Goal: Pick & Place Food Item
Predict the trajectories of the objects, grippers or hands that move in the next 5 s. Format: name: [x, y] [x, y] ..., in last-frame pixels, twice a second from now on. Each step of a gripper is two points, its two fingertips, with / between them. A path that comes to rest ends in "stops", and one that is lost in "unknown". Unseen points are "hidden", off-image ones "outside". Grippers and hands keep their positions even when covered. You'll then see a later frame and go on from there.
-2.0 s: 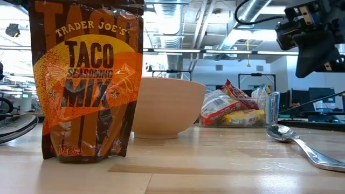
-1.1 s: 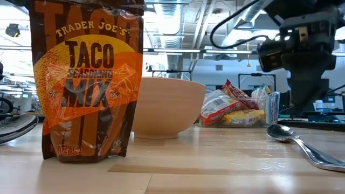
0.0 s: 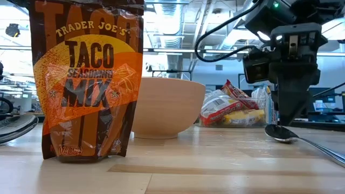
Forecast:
robot's right gripper: [281, 116]/[282, 124] [276, 117]/[277, 125] [292, 115]/[293, 124] [279, 117]/[280, 125] [265, 114]/[267, 122] [269, 116]/[270, 124] [270, 116]/[271, 124] [270, 116]/[271, 124] [271, 116]/[272, 124] [268, 117]/[269, 124] [264, 118]/[265, 125]

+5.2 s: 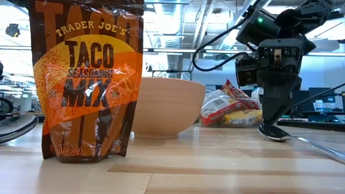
metal spoon: [306, 144] [307, 144] [306, 143] [305, 143] [305, 142] [304, 140] [297, 131] [281, 106] [249, 47] [190, 11] [149, 32]
robot's right gripper: [264, 118]/[265, 125] [267, 120]/[268, 126] [269, 119]/[269, 126] [265, 133]/[265, 141] [275, 132]/[274, 140] [277, 135]/[277, 137] [268, 129]/[268, 129] [233, 93]/[233, 93] [212, 48]/[212, 48] [177, 8]/[177, 8] [166, 25]/[166, 25]

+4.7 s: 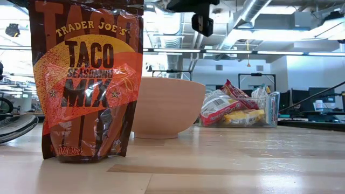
metal spoon: [164, 5] [143, 41] [139, 41] [139, 44] [138, 41] [137, 39] [137, 38] [138, 36] [138, 35] stops
robot's left gripper: [126, 19]/[126, 14] [126, 22]/[127, 18] [125, 29]/[126, 25] [126, 22]/[126, 18] [125, 33]/[126, 26] [131, 39]/[133, 32] [134, 36]/[136, 29] [138, 33]/[140, 26] [139, 31]/[141, 25] [140, 28]/[140, 26] [140, 27]/[140, 27]
robot's right gripper: [170, 11]/[170, 11] [167, 29]/[167, 29] [164, 30]/[164, 30] [168, 38]/[168, 38] [166, 32]/[166, 32] [166, 33]/[166, 33] [167, 34]/[167, 34] stops

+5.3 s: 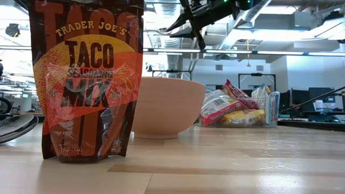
robot's left gripper: [140, 28]/[140, 27] [134, 28]/[134, 28] [112, 49]/[113, 49] [88, 73]/[88, 73] [70, 81]/[71, 81] [69, 83]/[70, 83] [70, 91]/[70, 91] [73, 93]/[74, 93] [75, 94]/[75, 94] stops
robot's right gripper: [168, 31]/[170, 36] [173, 34]/[178, 41] [177, 41]/[181, 47] stops

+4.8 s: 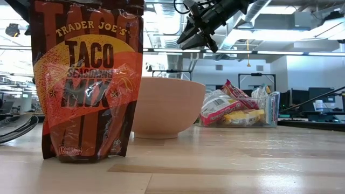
robot's left gripper: [74, 94]/[75, 94] [72, 95]/[76, 94] [74, 94]/[78, 93] [84, 91]/[84, 90] [106, 78]/[106, 78] [126, 32]/[126, 32] outside outside outside outside outside

